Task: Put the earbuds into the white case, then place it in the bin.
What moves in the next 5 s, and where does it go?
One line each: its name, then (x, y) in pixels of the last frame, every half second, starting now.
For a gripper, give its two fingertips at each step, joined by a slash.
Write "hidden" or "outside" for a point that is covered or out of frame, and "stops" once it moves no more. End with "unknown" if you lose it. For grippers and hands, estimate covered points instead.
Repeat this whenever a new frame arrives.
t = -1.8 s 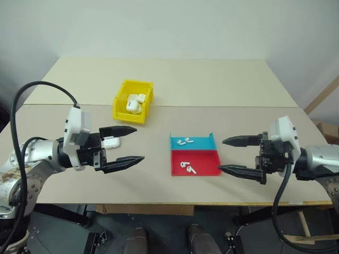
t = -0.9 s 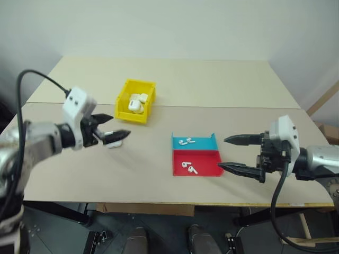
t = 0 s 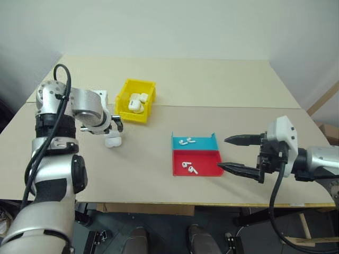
white charging case: (113, 140) (114, 139) (114, 139) (114, 139) (116, 139) (111, 105) (129, 120) (146, 136) (151, 143) stops
left gripper: (102, 129)/(121, 130) (99, 139)/(121, 136) (105, 143)/(128, 141) (106, 142)/(127, 140) (109, 141)/(126, 140) (115, 107)/(124, 111) (133, 117)/(139, 130) (151, 128)/(155, 150) (156, 135)/(160, 157) stops
right gripper: (224, 140)/(217, 164) (225, 143)/(217, 167) (226, 142)/(218, 167) (225, 145)/(217, 170) (225, 145)/(218, 170) (225, 145)/(217, 170) (210, 152)/(204, 169) (195, 159)/(192, 168) (192, 165)/(188, 173) (192, 167)/(189, 173) (194, 167)/(191, 171)

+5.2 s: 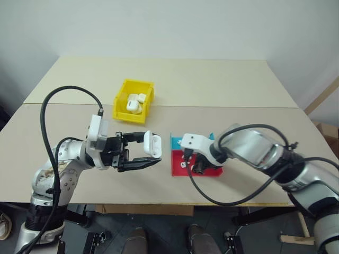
white charging case: (153, 145) (152, 130) (159, 121) (159, 121) (159, 120) (154, 120) (149, 123) (148, 124) (146, 123) (144, 119) (153, 107)
white earbud: (194, 169) (196, 112) (165, 98) (164, 108) (164, 114) (158, 115) (152, 118) (151, 119) (150, 118) (148, 114) (157, 104)
white earbud: hidden (188, 140) (188, 140) (188, 140) (188, 140) (187, 140) (186, 140) (185, 140) (188, 133) (194, 116) (179, 92)
left gripper: (157, 137)/(162, 159) (156, 124)/(162, 144) (162, 115)/(168, 135) (162, 115)/(168, 135) (162, 114)/(169, 134) (157, 115)/(163, 134) (152, 117)/(159, 137) (151, 118)/(158, 138) (150, 118)/(157, 137) (148, 114)/(155, 132) (155, 105)/(163, 121)
right gripper: (195, 167)/(193, 170) (193, 111)/(191, 116) (162, 96)/(159, 102) (163, 105)/(158, 112) (171, 102)/(162, 119) (185, 113)/(178, 125) (186, 137)/(184, 142) (186, 138)/(185, 142) (189, 131)/(187, 136) (194, 115)/(192, 120) (177, 88)/(174, 93)

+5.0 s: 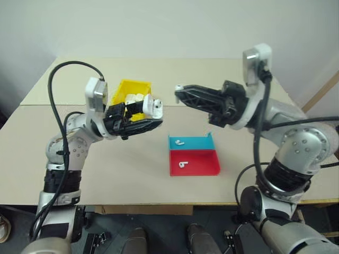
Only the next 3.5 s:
white charging case: (153, 107) (155, 108) (155, 109) (158, 111) (165, 116) (163, 114) (148, 101) (131, 85)
white earbud: (157, 104) (158, 104) (160, 105) (162, 107) (169, 113) hidden hidden hidden
white earbud: (179, 92) (157, 107) (159, 112) (162, 115) (169, 121) hidden hidden hidden
left gripper: (155, 105)/(163, 121) (157, 106)/(165, 122) (157, 106)/(165, 123) (160, 108)/(167, 124) (168, 112)/(172, 129) (164, 108)/(169, 125) (147, 98)/(154, 109) (127, 86)/(139, 87)
right gripper: (177, 88)/(174, 93) (157, 102)/(153, 108) (162, 106)/(157, 117) (174, 104)/(172, 111) (152, 91)/(151, 96) (170, 94)/(169, 97) (187, 96)/(186, 99) (189, 110)/(188, 112)

